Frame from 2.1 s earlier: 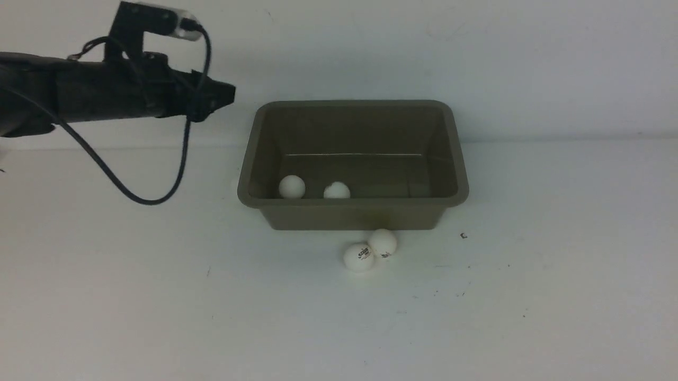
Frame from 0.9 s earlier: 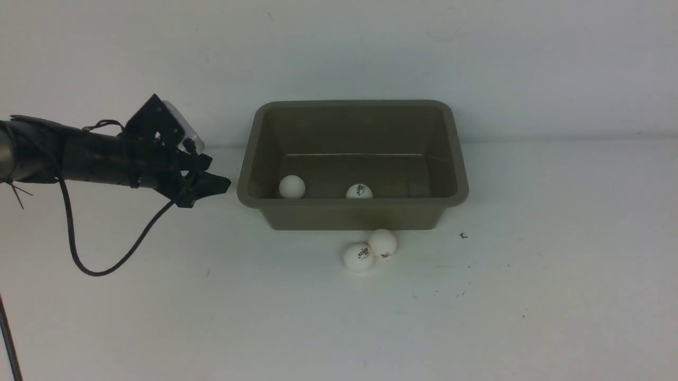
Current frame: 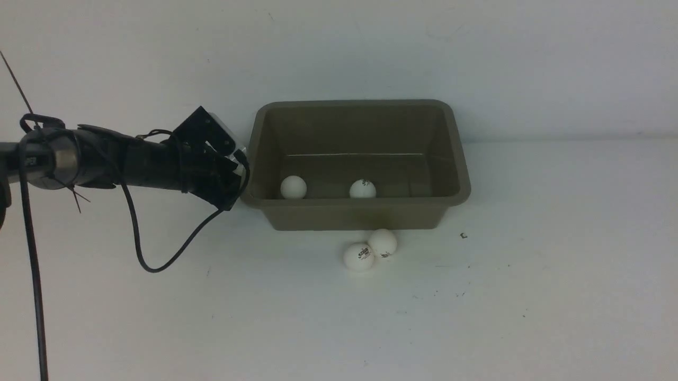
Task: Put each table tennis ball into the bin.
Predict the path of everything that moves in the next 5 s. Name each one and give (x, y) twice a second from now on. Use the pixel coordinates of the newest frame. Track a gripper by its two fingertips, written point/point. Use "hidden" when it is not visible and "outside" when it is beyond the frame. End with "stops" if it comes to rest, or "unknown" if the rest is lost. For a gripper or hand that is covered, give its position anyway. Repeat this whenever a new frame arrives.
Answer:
white table tennis ball: hidden (275, 109) (319, 140) (330, 183) (332, 187) (337, 185) stops
white table tennis ball: hidden hidden (480, 149) (493, 159) (503, 173) (508, 190) (511, 210) (515, 230) (524, 255) (531, 283) (535, 307)
robot's left gripper: (237, 171)/(249, 184) (255, 94)/(268, 109) (324, 136)/(334, 154) (274, 52)/(301, 75) (241, 32)/(273, 51) (214, 125)/(237, 136) (168, 144)/(200, 153) (189, 89)/(223, 104) (187, 97)/(220, 113) stops
robot's right gripper: outside outside outside outside outside outside (642, 107)/(677, 100) (571, 176)/(601, 176) (522, 216)/(551, 212) (545, 264)/(577, 258) (519, 300)/(553, 292)

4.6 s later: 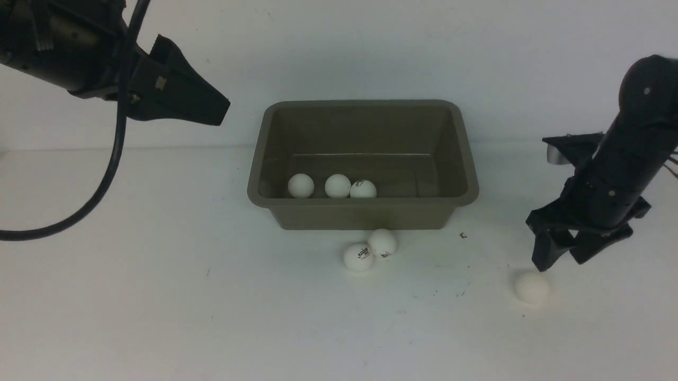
white table tennis ball: (532, 288) (536, 312) (532, 329) (518, 333) (504, 337) (490, 329) (480, 302) (471, 289) (471, 287) (477, 227) (465, 142)
robot's left gripper: (187, 98)/(221, 113) (189, 94)/(223, 109) (197, 91)/(230, 104) (200, 90)/(234, 102) stops
robot's right gripper: (543, 267)/(576, 261) (540, 326)/(576, 316) (558, 338)/(595, 327) outside outside (502, 359)/(533, 351) (474, 282)/(503, 274) (466, 277)/(495, 268) (447, 298)/(474, 289) (461, 246)/(483, 235) (447, 128)/(470, 115)

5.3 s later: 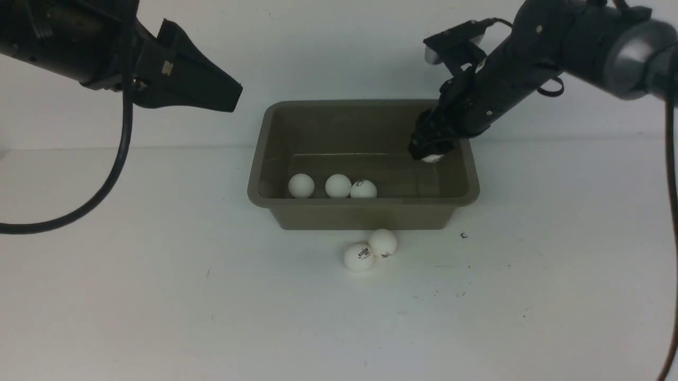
white table tennis ball: (432, 149) (402, 156) (372, 164) (351, 160) (331, 155) (325, 153) (334, 154) (341, 155) stops
robot's left gripper: (204, 88)/(234, 99) (207, 86)/(236, 98) (242, 92)/(271, 109) (248, 98)/(277, 115) (282, 124)/(308, 141) (322, 203)/(348, 219) (327, 227)/(354, 245) (335, 239)/(360, 253) (348, 249)/(373, 262) (354, 250)/(379, 261) (359, 252)/(375, 259)
robot's right gripper: (417, 152)/(437, 141) (408, 56)/(441, 39) outside outside (609, 166)/(663, 134) (587, 188)/(637, 157) (585, 183)/(634, 151) (585, 183)/(633, 150) stops

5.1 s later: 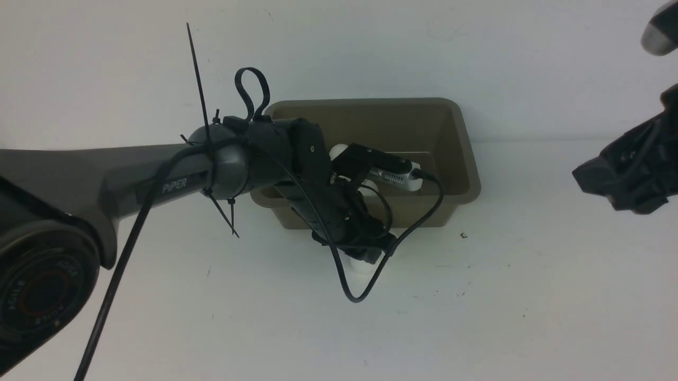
white table tennis ball: (366, 192) (369, 196) (393, 212) hidden hidden hidden (396, 213) (389, 212) (389, 212) (392, 212) (396, 212)
white table tennis ball: (341, 156) (345, 140) (355, 193) (373, 196) (386, 197) (381, 199) (370, 198) (363, 196) (365, 197) stops
white table tennis ball: (362, 260) hidden (360, 251) (357, 243) (345, 244) (329, 246) (313, 248) (295, 250) (279, 247) (265, 244) (252, 242)
white table tennis ball: (382, 243) (420, 242) (453, 277) (485, 303) (505, 319) (507, 324) (506, 324) (505, 323) (505, 323) (505, 323) hidden
robot's left gripper: (362, 251)/(374, 256) (364, 265)/(364, 265) (360, 258)/(371, 264) (362, 226)/(379, 235) (375, 115)/(401, 132) (376, 67)/(414, 91) (376, 80)/(414, 104) (379, 85)/(417, 108) stops
robot's right gripper: (585, 178)/(631, 147) (585, 178)/(631, 147) (585, 178)/(630, 146) (591, 198)/(637, 168) (608, 252)/(655, 226) (565, 317)/(606, 296) (507, 322)/(544, 307) (491, 320)/(525, 306) (485, 328)/(519, 316) (490, 306)/(514, 295) (465, 151)/(489, 137)

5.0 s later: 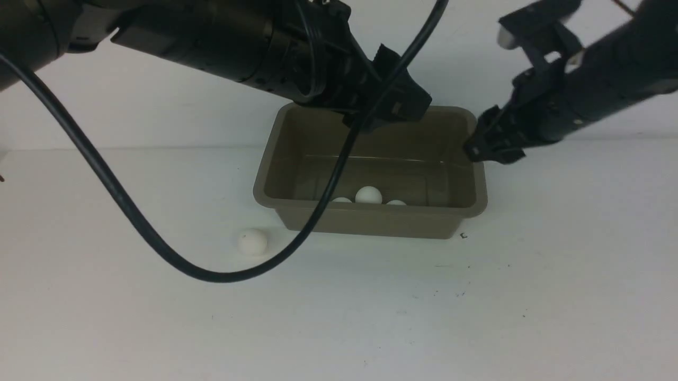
white table tennis ball: hidden (438, 155) (417, 192) (395, 167) (377, 159) (380, 160) (382, 161) (391, 161) (404, 162) (409, 162) (399, 162)
robot's left gripper: (382, 84)/(421, 106) (375, 85)/(413, 108) (363, 80)/(402, 105) (314, 76)/(352, 106) (244, 87)/(280, 117) (215, 136)/(248, 164) (219, 207)/(248, 226) (238, 226)/(265, 242) (244, 229)/(270, 246) (247, 241)/(267, 253) (236, 222)/(255, 237)
robot's right gripper: (465, 151)/(489, 137) (421, 146)/(441, 135) (417, 135)/(450, 118) outside outside outside outside outside outside outside outside

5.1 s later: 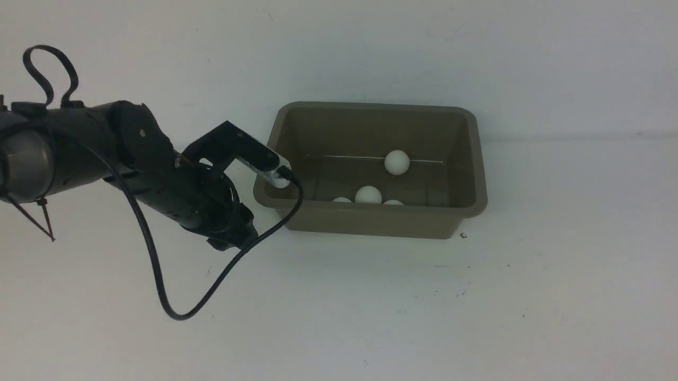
white table tennis ball: (369, 198) (369, 198) (369, 196) (378, 191) (398, 182) (412, 179) (412, 179) (405, 180) (394, 180) (385, 179) (382, 179)
white table tennis ball: hidden (268, 158) (295, 170) (308, 178) (328, 155) (353, 157) (371, 160) (379, 162) stops
robot's left gripper: (233, 223)/(252, 238) (264, 156)/(284, 172) (310, 138)/(328, 152) (252, 47)/(279, 60) outside outside outside outside outside outside outside
robot's right gripper: outside outside outside outside outside outside outside (665, 232)/outside (660, 241)/outside outside outside

